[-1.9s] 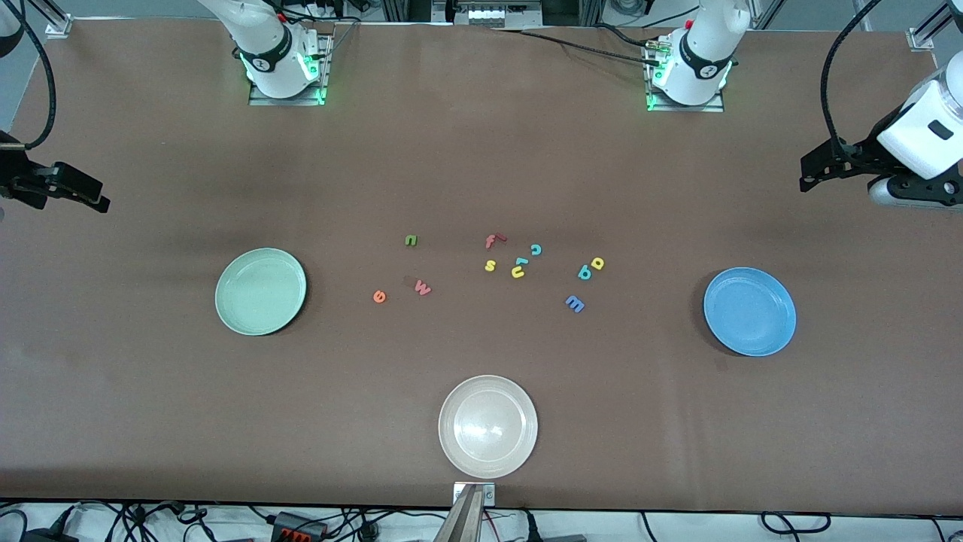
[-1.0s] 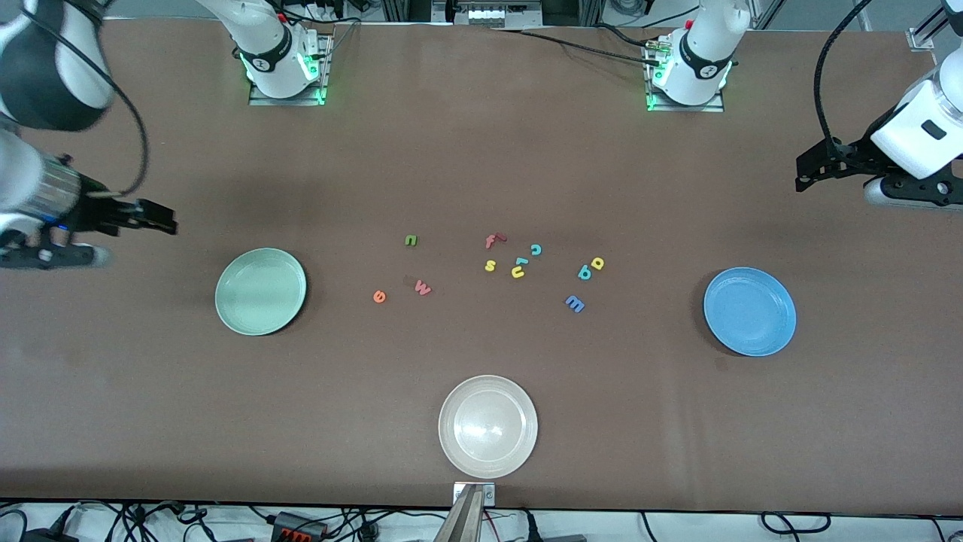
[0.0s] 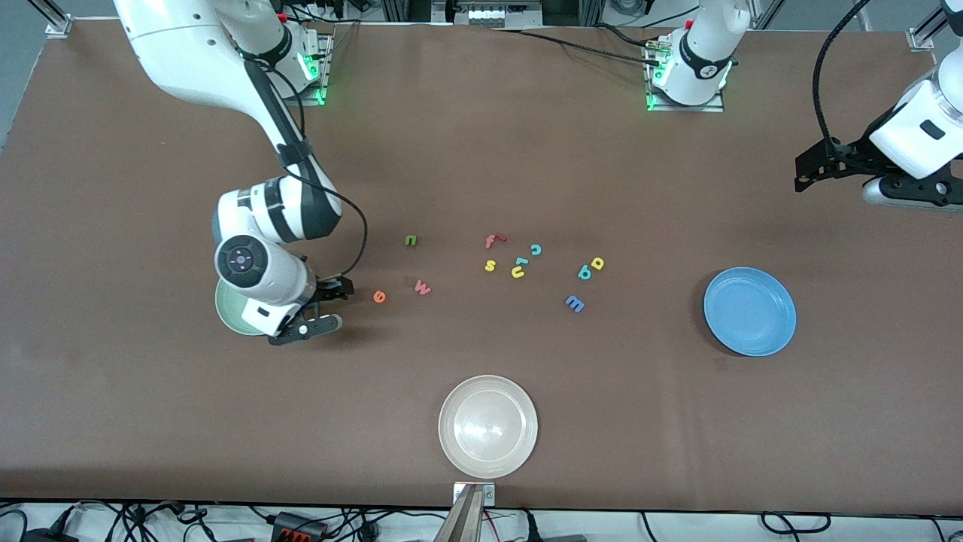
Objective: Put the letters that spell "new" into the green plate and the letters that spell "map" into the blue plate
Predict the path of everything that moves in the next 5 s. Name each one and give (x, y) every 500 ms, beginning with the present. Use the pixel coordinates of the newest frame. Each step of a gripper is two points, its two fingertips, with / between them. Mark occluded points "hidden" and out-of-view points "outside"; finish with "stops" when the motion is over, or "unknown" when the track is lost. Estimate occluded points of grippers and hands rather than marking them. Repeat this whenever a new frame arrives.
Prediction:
orange letter e: (379, 297) (379, 297) (379, 297) (379, 297) hidden hidden hidden hidden hidden (268, 292) hidden
robot's left gripper: (798, 187)/(861, 192) (797, 187)/(860, 192) (772, 176)/(833, 184) (700, 225)/(750, 238) (610, 271)/(651, 291) (585, 287)/(627, 284) (569, 308)/(602, 288) (563, 303)/(584, 290) (567, 305)/(575, 299) (597, 303)/(606, 298) (698, 301)/(710, 300)
robot's right gripper: (304, 307)/(344, 296) (341, 298)/(379, 289) (354, 297)/(389, 288) (364, 296)/(393, 289) (367, 297)/(390, 291) (367, 297)/(389, 291) (372, 298)/(383, 295) (292, 298)/(305, 297) (251, 280)/(262, 279) (245, 296)/(268, 295) (262, 282)/(305, 278)

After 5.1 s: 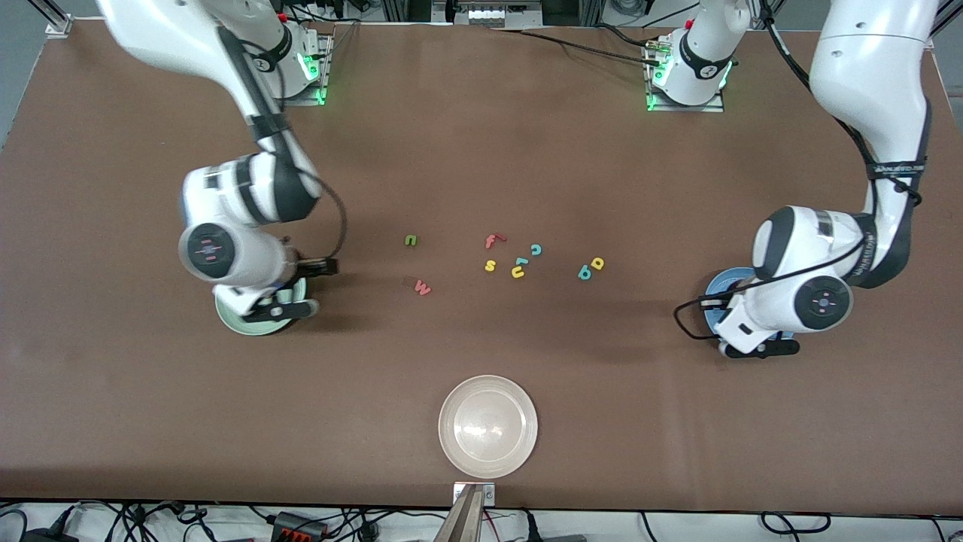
green letter n: (411, 239) hidden hidden hidden hidden hidden hidden hidden hidden (281, 286) hidden
robot's left gripper: (710, 300)/(722, 299) (720, 302)/(736, 302) (663, 289)/(705, 296) (587, 263)/(623, 284) (576, 268)/(609, 290) (579, 271)/(597, 283) (580, 273)/(590, 279) (654, 278)/(666, 283) (729, 294)/(741, 297) (719, 293)/(749, 299) (653, 269)/(694, 281)
robot's right gripper: (283, 276)/(325, 272) (362, 245)/(402, 245) (385, 239)/(418, 242) (397, 237)/(422, 239) (400, 238)/(420, 240) (406, 240)/(416, 240) (359, 265)/(370, 266) (266, 278)/(277, 279) (271, 276)/(282, 277) (257, 292)/(288, 293) (328, 304)/(368, 295)

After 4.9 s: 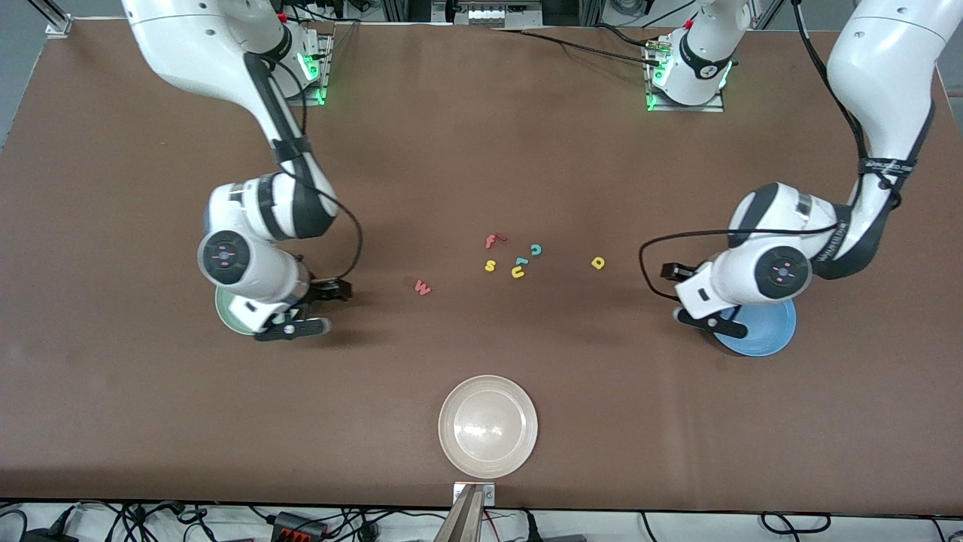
yellow letter a: (597, 263) hidden hidden hidden hidden hidden hidden hidden (734, 318) stops
robot's left gripper: (670, 275)/(711, 286) (596, 255)/(629, 276) (585, 254)/(617, 276) (593, 261)/(607, 271) (626, 272)/(637, 278) (721, 292)/(733, 299) (741, 303)/(752, 309) (744, 308)/(759, 317) (762, 301)/(805, 324) (788, 256)/(838, 281) (821, 218)/(882, 237)
robot's right gripper: (303, 303)/(344, 297) (373, 303)/(406, 279) (392, 304)/(415, 281) (404, 302)/(425, 279) (411, 299)/(425, 282) (415, 296)/(422, 288) (340, 305)/(349, 298) (262, 288)/(273, 283) (246, 278)/(257, 273) (227, 287)/(267, 275) (191, 287)/(241, 282)

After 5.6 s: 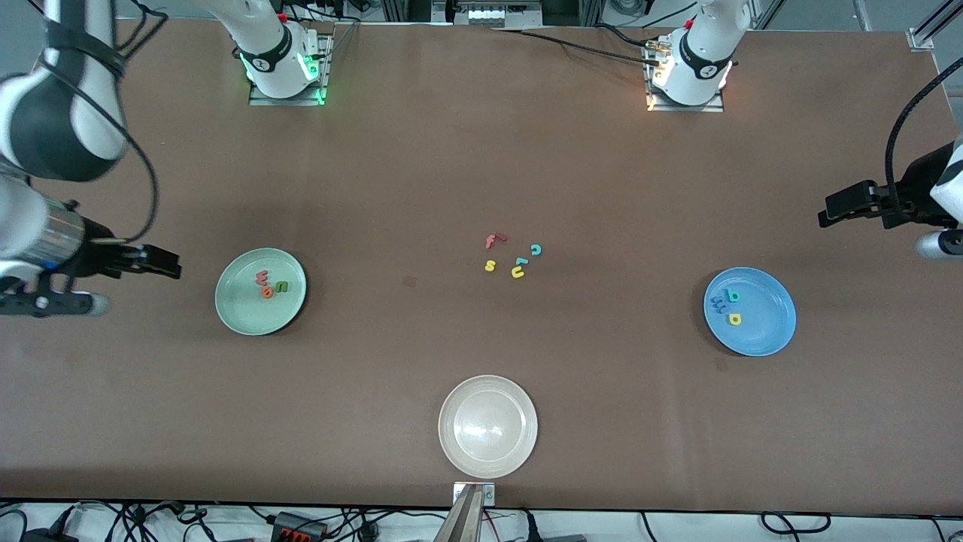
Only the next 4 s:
robot's left gripper: (822, 221)/(881, 222) (801, 205)/(859, 204) (805, 187)/(863, 185) (801, 196)/(859, 196) stops
robot's right gripper: (122, 271)/(175, 272) (44, 228)/(100, 237) outside/(53, 221) (19, 212)/(78, 217) (29, 182)/(88, 188) (39, 171)/(97, 175) stops

